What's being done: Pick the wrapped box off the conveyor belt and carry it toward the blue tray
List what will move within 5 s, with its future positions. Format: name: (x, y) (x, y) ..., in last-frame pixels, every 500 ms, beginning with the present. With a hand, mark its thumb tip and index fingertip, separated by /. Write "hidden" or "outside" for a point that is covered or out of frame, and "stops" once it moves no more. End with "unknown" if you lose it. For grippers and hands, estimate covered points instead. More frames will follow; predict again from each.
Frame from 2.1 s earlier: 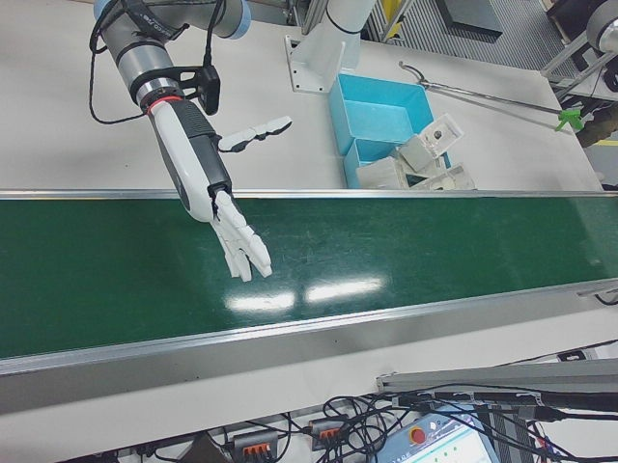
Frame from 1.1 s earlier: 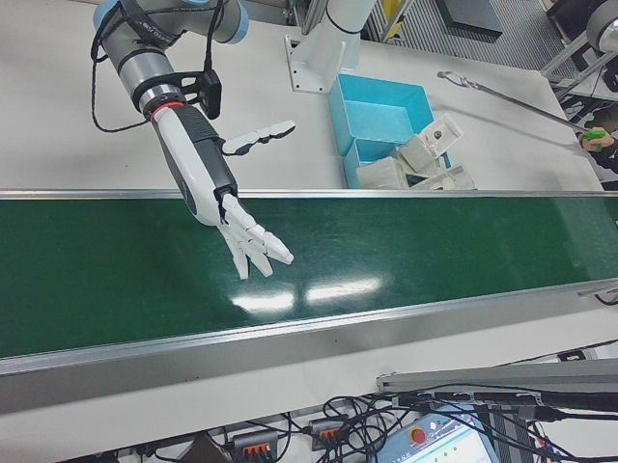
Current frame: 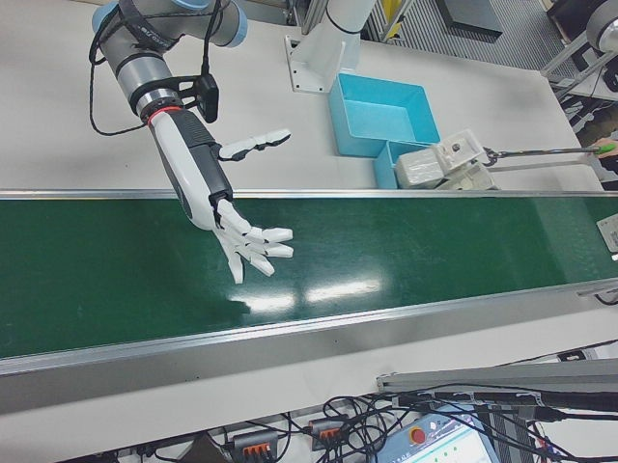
white wrapped box: (612, 233) (610, 232) (607, 231) (603, 229) (598, 228) (591, 227) (585, 227) (577, 227) (568, 227) (559, 227) (551, 228)
blue plastic tray: (383, 117) (383, 117) (383, 117) (385, 124) (388, 133) (394, 148) (400, 164) stops
blue plastic tray: (428, 174) (463, 145) (497, 116) (505, 110) (505, 110) (505, 110) (505, 110) (505, 110) (517, 113) (539, 118) (561, 124)
metal reacher with green handle: (546, 152) (556, 119) (567, 85) (549, 113) (522, 159) (530, 167) (539, 174) (544, 185) (546, 190) stops
off-white plastic enclosure: (458, 154) (482, 121) (506, 88) (511, 81) (511, 81) (511, 81) (511, 81) (511, 81) (525, 85) (550, 91) (576, 98)
off-white plastic enclosure: (419, 170) (466, 145) (512, 121) (522, 116) (522, 116) (522, 116) (522, 116) (522, 116) (534, 117) (555, 120) (576, 124)
off-white plastic enclosure: (469, 182) (500, 142) (531, 101) (538, 93) (538, 93) (538, 93) (538, 93) (538, 93) (550, 98) (574, 108) (597, 118)
white robot hand: (290, 133)/(292, 233) (288, 127)/(291, 244) (286, 121)/(290, 254) (288, 120)/(295, 252) (291, 120)/(302, 245) (294, 121)/(304, 246) (298, 123)/(307, 248) (301, 122)/(311, 247) (312, 126)/(323, 250) (328, 137)/(341, 255) (344, 148)/(359, 261)
human hand: (599, 144)/(596, 153) outside outside outside (601, 156)/(597, 167) (599, 160)/(594, 171) (596, 163)/(591, 175) (587, 148)/(583, 160) outside outside outside

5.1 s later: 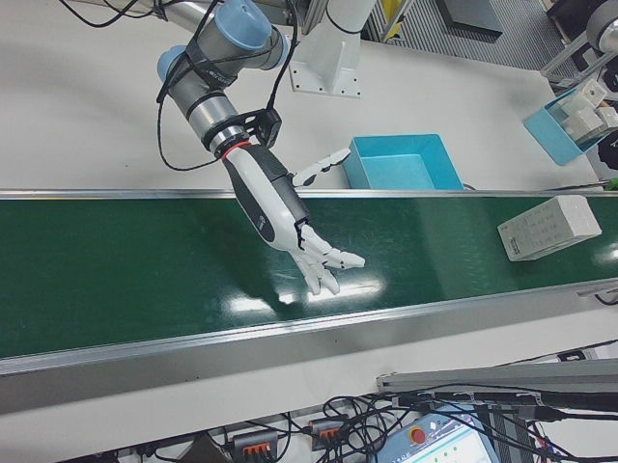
white wrapped box: (548, 228) (535, 228) (521, 229) (510, 229) (498, 230) (487, 230) (476, 230) (471, 221) (468, 208) (466, 196) (461, 169)
blue plastic tray: (567, 125) (568, 104) (562, 90) (523, 113) (515, 118) (515, 118) (515, 118) (493, 115) (464, 112) (436, 109) (425, 108)
metal reacher with green handle: (546, 190) hidden hidden hidden hidden hidden (570, 179) (553, 161) (531, 136) (509, 112) (517, 100)
off-white plastic enclosure: (583, 99) (560, 130) (542, 156) (543, 160) stops
off-white plastic enclosure: (582, 124) (577, 128) (573, 133) (572, 149) stops
off-white plastic enclosure: (604, 121) (596, 155) (591, 183) (595, 180) (597, 178) stops
white robot hand: (349, 151)/(364, 262) (351, 153)/(366, 264) (354, 154)/(369, 265) (365, 152)/(381, 264) (380, 158)/(396, 265) (396, 166)/(413, 268) (412, 174)/(429, 270) (424, 174)/(445, 258) (435, 171)/(461, 241) (446, 167)/(476, 224) (442, 144)/(472, 195)
human hand: outside outside (605, 95)/(611, 101) (597, 114)/(608, 108) outside outside outside outside outside (588, 110)/(577, 123) (592, 109)/(583, 121)

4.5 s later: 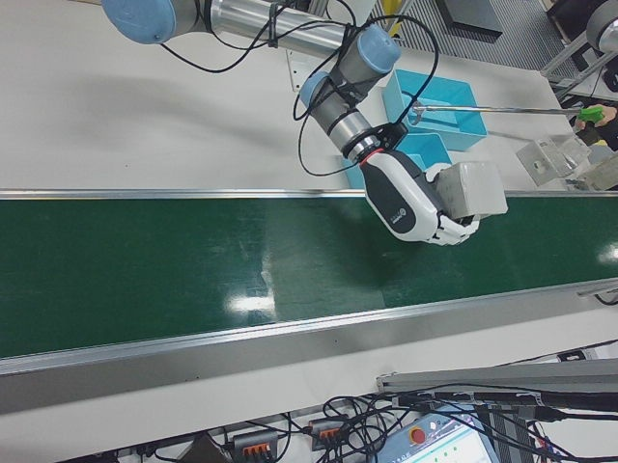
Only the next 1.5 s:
white wrapped box: (465, 195) (460, 167) (455, 140) (452, 123)
blue plastic tray: (434, 109) (425, 108) (416, 108) (410, 107)
metal reacher with green handle: (507, 110) (518, 100) (529, 89) (536, 83)
white robot hand: (447, 167)/(477, 223) (442, 142)/(471, 193) (436, 118)/(465, 162) (433, 102)/(462, 144)
human hand: (588, 110)/(577, 123) (593, 108)/(583, 121) (597, 107)/(589, 119) (600, 106)/(593, 118)

